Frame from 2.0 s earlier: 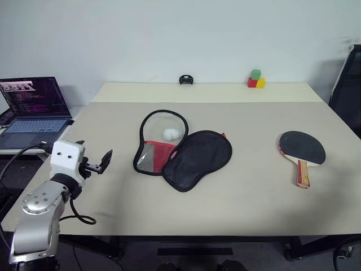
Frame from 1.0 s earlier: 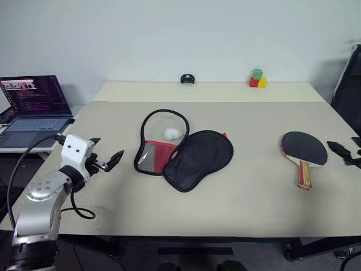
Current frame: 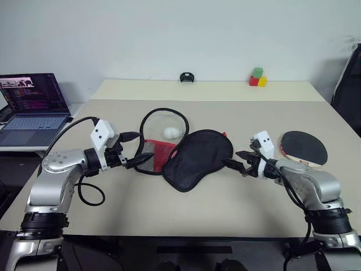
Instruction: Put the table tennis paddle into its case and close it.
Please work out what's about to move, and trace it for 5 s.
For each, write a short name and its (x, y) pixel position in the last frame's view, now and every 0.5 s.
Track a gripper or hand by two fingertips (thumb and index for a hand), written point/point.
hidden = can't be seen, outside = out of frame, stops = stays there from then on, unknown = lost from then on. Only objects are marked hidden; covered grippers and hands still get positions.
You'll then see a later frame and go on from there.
black and red paddle case: (181, 151) (181, 151) (180, 149) (185, 149) (189, 149) (201, 151) (211, 154) (218, 154) stops
white plush zipper charm: (171, 134) (171, 134) (170, 133) (170, 133) (170, 133) (174, 134) (180, 134) (184, 135) stops
left gripper: (141, 134)/(155, 154) (152, 133)/(164, 154) (153, 132)/(165, 153) (157, 133)/(169, 154) (160, 134)/(172, 155) (166, 136)/(176, 157) (170, 138)/(182, 159) (173, 138)/(183, 161) (173, 139)/(184, 161) (173, 139)/(183, 161) (178, 134)/(188, 157)
right gripper: (235, 153)/(222, 161) (235, 155)/(220, 159) (209, 163)/(206, 166) (214, 159)/(211, 162) (219, 156)/(216, 159) (233, 155)/(230, 158) (247, 154)/(245, 158) (254, 150)/(252, 154) (255, 141)/(253, 145) (253, 143)/(252, 147) (274, 139)/(265, 142)

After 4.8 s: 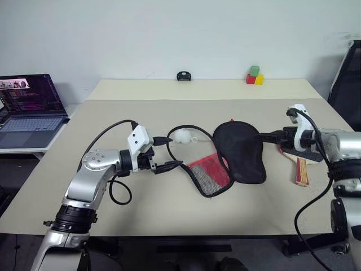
table tennis paddle: (302, 154) (302, 154) (299, 153) (296, 152) (290, 151) (269, 145) (248, 139) (241, 144) (239, 147) stops
left gripper: (173, 140)/(183, 162) (185, 126)/(195, 148) (189, 127)/(199, 149) (192, 128)/(202, 151) (187, 128)/(197, 151) (181, 128)/(192, 150) (175, 128)/(187, 149) (174, 129)/(186, 150) (174, 130)/(186, 150) (167, 130)/(180, 149) (160, 134)/(174, 149)
right gripper: (259, 134)/(256, 138) (296, 146)/(279, 150) (298, 153)/(282, 158) (300, 159)/(284, 165) (297, 163)/(290, 166) (277, 158)/(270, 161) (258, 153)/(250, 156) (250, 158)/(243, 160) (251, 156)/(238, 159) (253, 147)/(235, 153) (250, 137)/(235, 149)

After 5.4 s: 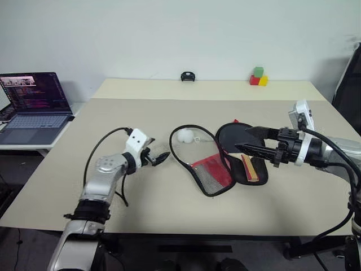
black and red paddle case: (218, 156) (227, 153) (243, 148) (243, 152) (243, 152) (241, 152) (239, 151) (235, 152) (219, 163) (207, 180) (205, 189)
table tennis paddle: (239, 147) (240, 148) (242, 148) (242, 148) (242, 148) (240, 148) (238, 147) (234, 148) (218, 159) (206, 174) (204, 184)
white plush zipper charm: (183, 136) (183, 136) hidden hidden (187, 134) (186, 134) (184, 134) (181, 134) (179, 134) (180, 140) (182, 145)
left gripper: (155, 139)/(170, 152) (189, 138)/(204, 153) (232, 117)/(246, 135) (221, 114)/(235, 131) (188, 121)/(201, 142) (185, 120)/(198, 140) (182, 119)/(196, 139) (173, 135)/(185, 155) (169, 160)/(177, 183) (170, 175)/(175, 201) (170, 181)/(175, 208)
right gripper: (245, 130)/(234, 146) (249, 127)/(237, 141) (257, 127)/(244, 140) (267, 138)/(252, 146) (269, 151)/(252, 157) (262, 152)/(250, 158) (255, 154)/(248, 158) (245, 157)/(242, 160) (227, 169)/(225, 173) (215, 187)/(213, 191) (213, 198)/(211, 202)

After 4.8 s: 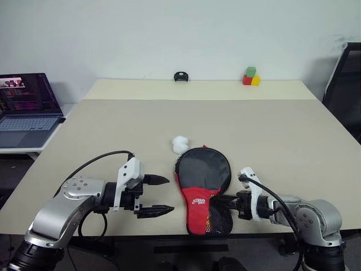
white plush zipper charm: (180, 145) (183, 145) (188, 146) (185, 146) (184, 146) (184, 146) (185, 146) (186, 146) (184, 146) hidden hidden
left gripper: (170, 181)/(174, 208) (170, 181)/(175, 208) (171, 180)/(176, 207) (167, 160)/(177, 181) (160, 149)/(173, 166) (161, 133)/(176, 145) (175, 136)/(188, 146) (182, 142)/(190, 150) (180, 144)/(186, 149) (183, 140)/(187, 145) (189, 135)/(193, 139)
right gripper: (213, 198)/(210, 202) (214, 198)/(212, 202) (250, 193)/(234, 195) (223, 161)/(209, 173) (206, 164)/(193, 179) (207, 167)/(193, 181) (205, 167)/(190, 181) (204, 168)/(189, 181) (209, 168)/(194, 181) (212, 169)/(197, 182) (213, 172)/(197, 185)

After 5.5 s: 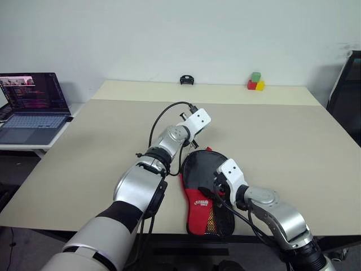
white plush zipper charm: hidden hidden (238, 155) hidden hidden (235, 152) (233, 151) (232, 150) (232, 148) stops
left gripper: (195, 129)/(199, 134) (213, 137)/(217, 143) (231, 150)/(236, 158) (226, 146)/(237, 163) (226, 146)/(237, 164) (181, 126)/(195, 137) (171, 115)/(186, 126) (172, 127)/(181, 143) (177, 137)/(183, 156) (183, 146)/(188, 168) (196, 154)/(200, 175)
right gripper: (214, 175)/(198, 188) (214, 178)/(198, 191) (213, 181)/(197, 194) (213, 181)/(196, 193) (213, 181)/(196, 193) (219, 173)/(203, 186) (219, 172)/(204, 185) (221, 172)/(206, 186) (230, 157)/(216, 172) (246, 129)/(232, 146) (248, 134)/(234, 151)
human hand: outside (1, 143)/(8, 140) (1, 161)/(11, 164) outside outside outside outside outside outside outside outside

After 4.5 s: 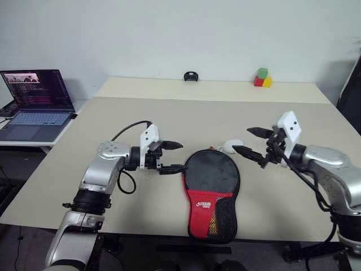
white plush zipper charm: (233, 147) (233, 147) (233, 147) (232, 146) (231, 146) (230, 146) (229, 147) (240, 153) (256, 176) (264, 209) (269, 228)
left gripper: (183, 146)/(188, 168) (196, 154)/(200, 175) (210, 163)/(214, 183) (216, 166)/(219, 186) (216, 167)/(220, 186) (217, 167)/(221, 187) (216, 167)/(220, 187) (214, 166)/(219, 187) (216, 167)/(221, 187) (219, 167)/(224, 187) (224, 166)/(229, 187)
right gripper: (246, 129)/(232, 146) (248, 134)/(234, 151) (248, 138)/(235, 153) (244, 133)/(231, 146) (238, 137)/(225, 148) (232, 140)/(222, 151) (231, 146)/(227, 150) (244, 153)/(239, 157) (259, 175)/(255, 181) (267, 208)/(263, 216) (271, 228)/(267, 235)

